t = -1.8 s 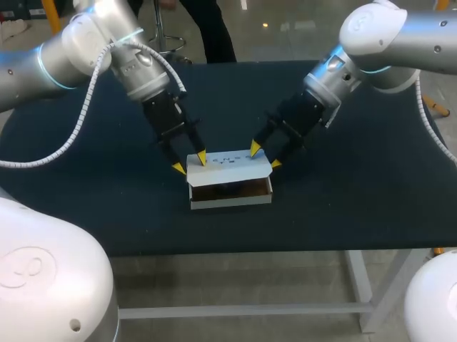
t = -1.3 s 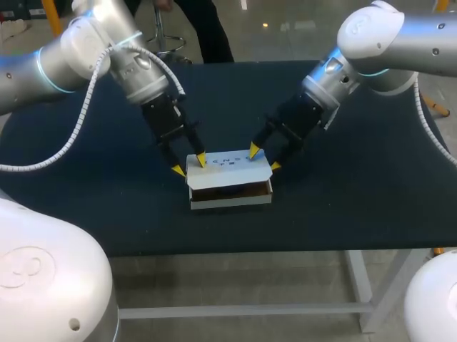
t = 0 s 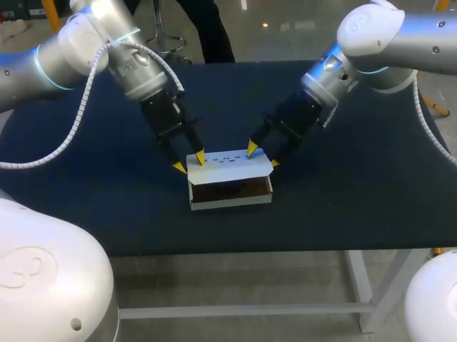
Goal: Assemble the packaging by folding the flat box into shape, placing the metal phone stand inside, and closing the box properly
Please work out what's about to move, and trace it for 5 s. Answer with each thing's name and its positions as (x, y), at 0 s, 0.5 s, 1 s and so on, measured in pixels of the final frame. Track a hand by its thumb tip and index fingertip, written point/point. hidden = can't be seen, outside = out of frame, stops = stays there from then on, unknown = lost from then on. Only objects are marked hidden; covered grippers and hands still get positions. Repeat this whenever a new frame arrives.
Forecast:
robot's left gripper: (192, 164) (190, 162) (191, 159) (190, 157) (190, 156) (190, 154) (191, 151) stops
robot's right gripper: (261, 160) (260, 158) (259, 157) (259, 156) (258, 156) (257, 154) stops

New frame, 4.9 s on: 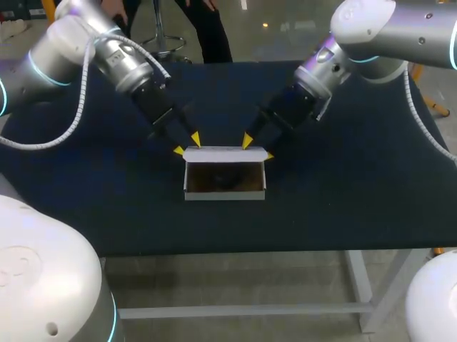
human hand on the left: (126, 24)/(109, 26) (126, 24)/(105, 26) (127, 24)/(103, 28) (127, 24)/(101, 30) (127, 24)/(101, 31) (127, 24)/(101, 31) (126, 24)/(99, 30) (125, 24)/(99, 30) (124, 24)/(98, 30) (127, 23)/(101, 30) (132, 22)/(106, 28)
human hand on the right: (188, 6)/(213, 11) (188, 6)/(213, 11) (188, 6)/(213, 11) (188, 6)/(214, 11) (188, 6)/(214, 11) (188, 6)/(213, 11) (187, 7)/(212, 12) (186, 7)/(212, 12) (189, 10)/(215, 14) (195, 15)/(222, 16) (200, 14)/(226, 14)
robot's left gripper: (190, 148) (190, 153) (192, 152) (192, 149) (192, 148) (191, 151) (191, 152) (193, 156) (192, 160) stops
robot's right gripper: (255, 153) (255, 154) (256, 155) (255, 153) (256, 153) (256, 155) (256, 156) (257, 157) (258, 161) (260, 162) (261, 162)

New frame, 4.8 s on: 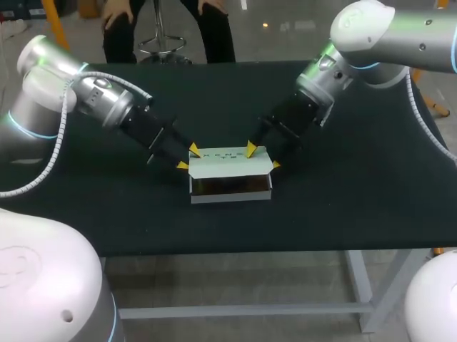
human hand on the left: (131, 22)/(106, 29) (132, 21)/(106, 27) (124, 24)/(99, 27) (108, 27)/(84, 28) (107, 28)/(81, 28) outside outside outside outside outside outside
human hand on the right: (200, 14)/(226, 14) (201, 14)/(227, 15) (197, 15)/(223, 16) (185, 19)/(211, 20) (186, 19)/(213, 20) (192, 17)/(219, 17) (199, 16)/(226, 15) stops
robot's left gripper: (191, 160) (191, 160) (189, 161) (183, 156) (177, 150) (185, 137) (192, 132) (202, 143) (207, 144) (209, 155) (212, 158)

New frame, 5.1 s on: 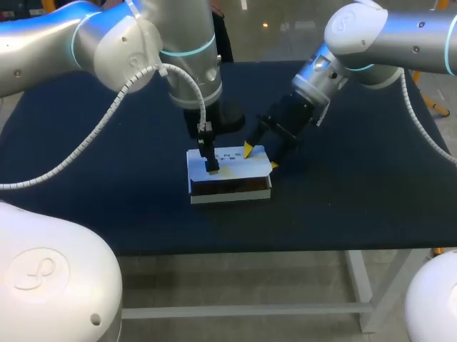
human hand on the left: outside (123, 17)/(101, 20) (124, 23)/(100, 24) (126, 28)/(99, 27) (126, 29)/(98, 28) (125, 29)/(97, 28) (119, 28)/(92, 30) (113, 28)/(87, 30) stops
human hand on the right: (196, 17)/(223, 17) (196, 17)/(223, 17) (196, 17)/(222, 17) (196, 17)/(222, 17) (196, 17)/(222, 18) (194, 18)/(221, 18) (189, 18)/(217, 19) (185, 19)/(213, 21) (183, 20)/(211, 22) (184, 20)/(212, 22) (189, 19)/(216, 19)
robot's left gripper: (212, 159) (211, 164) (211, 166) (212, 166) (215, 164) (216, 165) (216, 165) (216, 167) (216, 170) (215, 173) (216, 175)
robot's right gripper: (258, 162) (258, 162) (258, 162) (258, 162) (258, 162) (258, 162) (258, 162) (259, 162) (263, 163) (269, 162) (270, 163)

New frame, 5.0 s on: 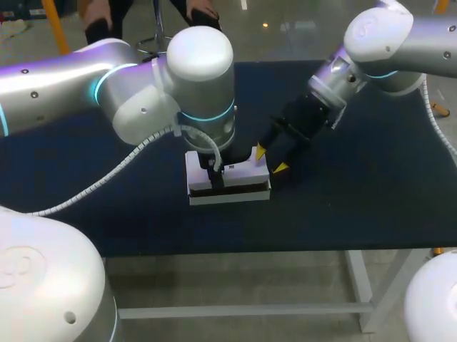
human hand on the left: (111, 28)/(85, 29) (126, 28)/(99, 33) (136, 29)/(111, 34) (135, 29)/(109, 33) (131, 29)/(105, 33) (127, 28)/(101, 32) (121, 28)/(95, 31) (117, 28)/(92, 30) stops
human hand on the right: (189, 19)/(216, 19) (200, 15)/(226, 14) (204, 14)/(229, 13) (201, 14)/(227, 14) (198, 16)/(224, 16) (194, 17)/(221, 17) (191, 19)/(217, 19) stops
robot's left gripper: (216, 175) (216, 177) (217, 178) (217, 179) (218, 179) (217, 180) (217, 180) (215, 178) (202, 178) (199, 181) (198, 184)
robot's right gripper: (270, 163) (269, 161) (268, 166) (269, 172) (268, 174) (268, 177) stops

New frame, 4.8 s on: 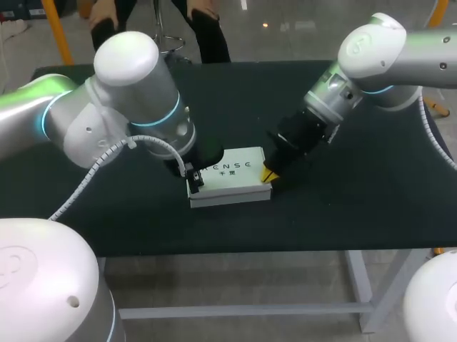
human hand on the left: (116, 28)/(91, 29) (116, 28)/(91, 29) (116, 28)/(91, 29) (116, 28)/(91, 29) (116, 28)/(91, 29) (116, 28)/(91, 29) outside outside (116, 28)/(91, 30) (119, 28)/(94, 31) (132, 29)/(107, 34)
human hand on the right: (189, 19)/(216, 20) (189, 19)/(216, 20) (189, 19)/(216, 20) (189, 19)/(216, 20) (189, 19)/(216, 20) (189, 19)/(216, 20) outside outside outside (194, 18)/(221, 17) (200, 15)/(226, 13)
robot's left gripper: (198, 183) (198, 187) (199, 188) (201, 185) (202, 184) (209, 174) (214, 174) (222, 176) (235, 197) (237, 212) (241, 218)
robot's right gripper: (267, 178) (266, 181) (266, 183) (265, 179) (267, 178) (284, 148) (314, 130) (321, 131) (349, 121) (362, 120) (363, 120)

